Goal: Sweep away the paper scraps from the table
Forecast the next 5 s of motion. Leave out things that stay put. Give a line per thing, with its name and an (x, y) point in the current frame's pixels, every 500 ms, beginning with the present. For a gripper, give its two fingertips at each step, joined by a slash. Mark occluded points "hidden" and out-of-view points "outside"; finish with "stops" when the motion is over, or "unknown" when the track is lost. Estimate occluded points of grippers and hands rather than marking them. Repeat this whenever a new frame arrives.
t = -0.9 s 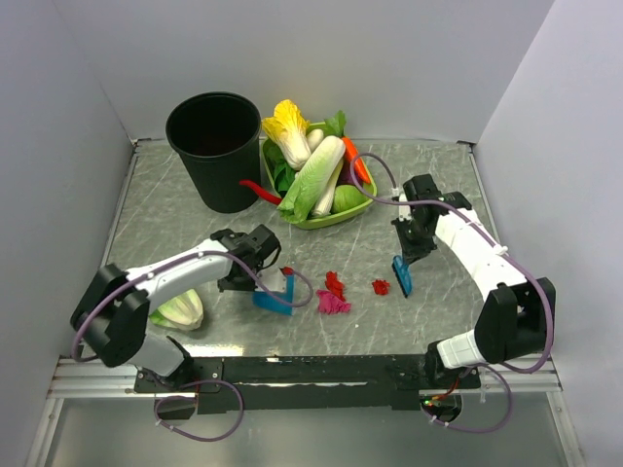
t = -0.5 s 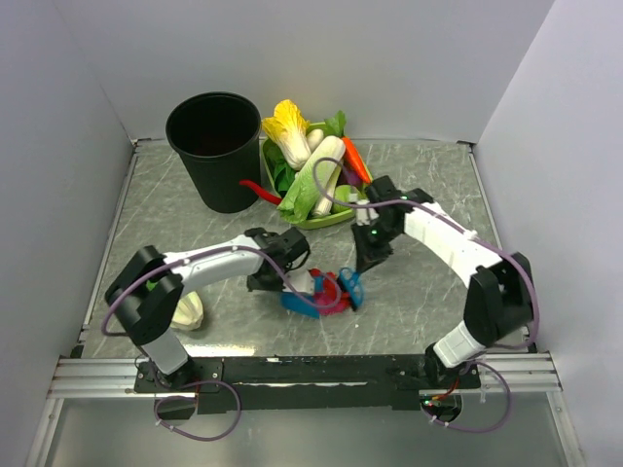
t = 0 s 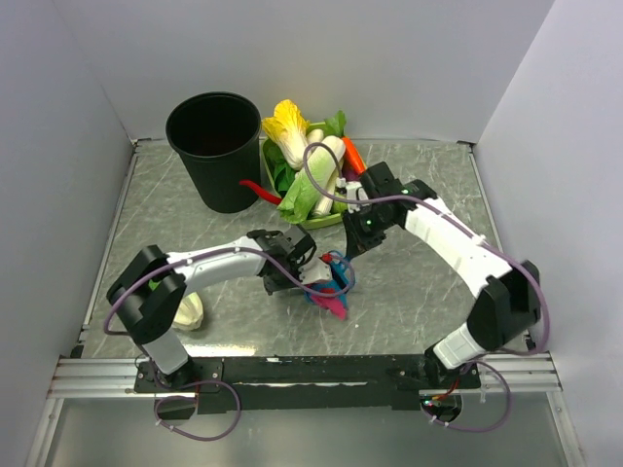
blue dustpan: (315, 286) (315, 276) (304, 271) (300, 272) (309, 269) (325, 257) (315, 176) (292, 103) (213, 67) (176, 61) (148, 53)
blue hand brush: (342, 270) (357, 252) (367, 253) (344, 264) (350, 266) (395, 236) (402, 230) (408, 226) (405, 231) stops
pink paper scrap: (331, 303) (339, 277) (337, 267) (322, 272) (324, 279) (343, 267) (333, 188) (309, 114) (231, 77) (215, 109) hidden
large red paper scrap: (324, 286) (326, 272) (319, 267) (311, 271) (316, 271) (329, 258) (314, 182) (288, 114) (214, 88) (203, 96) (212, 134)
small red paper scrap: (333, 286) (331, 272) (323, 265) (318, 269) (320, 269) (329, 242) (311, 165) (279, 95) (199, 67) (183, 72) (175, 101)
robot's left gripper: (276, 286)/(277, 289) (274, 276)/(275, 279) (262, 272)/(262, 275) (259, 277)/(260, 280) (269, 278)/(270, 281) (284, 265)/(285, 269) (304, 212)/(305, 216) (252, 148)/(255, 151) (185, 127)/(189, 129) (102, 94)/(105, 97) (92, 54)/(93, 58)
robot's right gripper: (349, 256)/(350, 255) (364, 241)/(365, 240) (382, 239)/(383, 238) (348, 250)/(350, 250) (355, 255)/(356, 254) (400, 229)/(401, 228) (417, 220)/(419, 220) (415, 217)/(416, 217) (412, 220)/(414, 221) stops

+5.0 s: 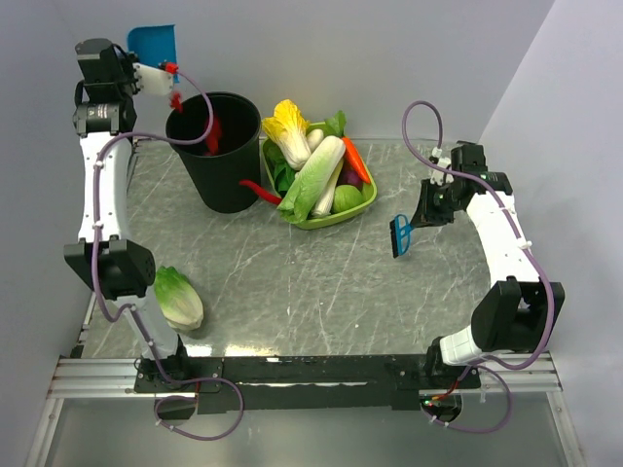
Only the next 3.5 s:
blue dustpan: (148, 54) (142, 36) (182, 43) (297, 181) (294, 295) (290, 301) (286, 304) (285, 305)
blue hand brush: (405, 233) (407, 236) (407, 236) (414, 195) hidden hidden (415, 275) (415, 275)
robot's left gripper: (92, 53)/(93, 58) (85, 30)/(86, 34) (137, 76)/(140, 79) (253, 202)/(254, 206) (249, 291)/(249, 294) (249, 295)/(248, 298) (250, 271)/(252, 300) (246, 209)/(264, 238)
robot's right gripper: (413, 224)/(414, 224) (415, 226)/(416, 227) (414, 226)/(416, 226) (422, 187)/(424, 187) (418, 206)/(419, 204) (417, 253)/(418, 251) (402, 298)/(409, 267) (406, 231)/(438, 218)

